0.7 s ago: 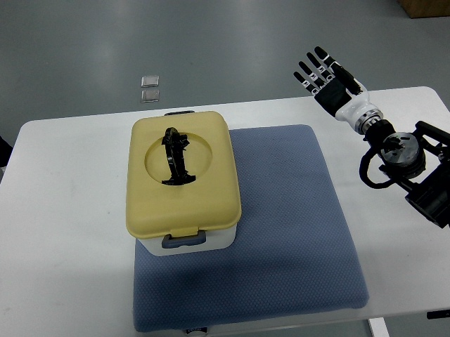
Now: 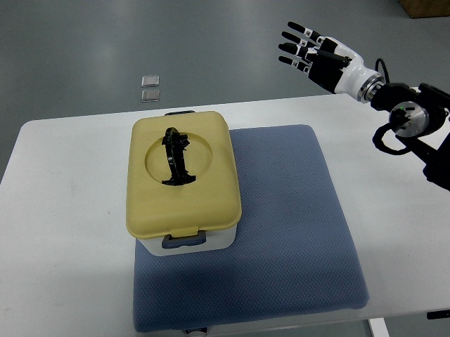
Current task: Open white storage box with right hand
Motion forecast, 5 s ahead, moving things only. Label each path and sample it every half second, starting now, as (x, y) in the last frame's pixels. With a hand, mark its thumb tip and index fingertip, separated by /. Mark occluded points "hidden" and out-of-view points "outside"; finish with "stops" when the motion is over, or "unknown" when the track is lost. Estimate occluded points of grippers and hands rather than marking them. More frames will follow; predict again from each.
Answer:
yellow lid with black handle: (183, 174) (183, 174) (183, 174) (183, 174) (183, 174) (183, 174) (174, 174) (186, 140) (229, 100) (316, 127) (337, 148)
black and white robot hand: (347, 62)/(289, 24) (291, 97)/(231, 67) (235, 133)/(172, 109) (198, 154)/(133, 134) (187, 161)/(122, 141) (184, 159)/(126, 146) (175, 150)/(143, 149) (194, 100)/(173, 102) (243, 48)/(219, 49) (329, 89)/(310, 92) (357, 119)/(340, 123)

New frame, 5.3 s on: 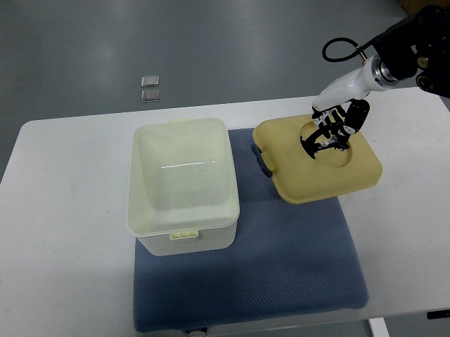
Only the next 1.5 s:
yellow lid with black handle: (317, 158) (290, 171) (287, 180) (287, 180)
black and white robot hand: (344, 131)/(327, 136) (310, 143)/(293, 147) (300, 159)/(271, 155) (295, 122)/(252, 84)

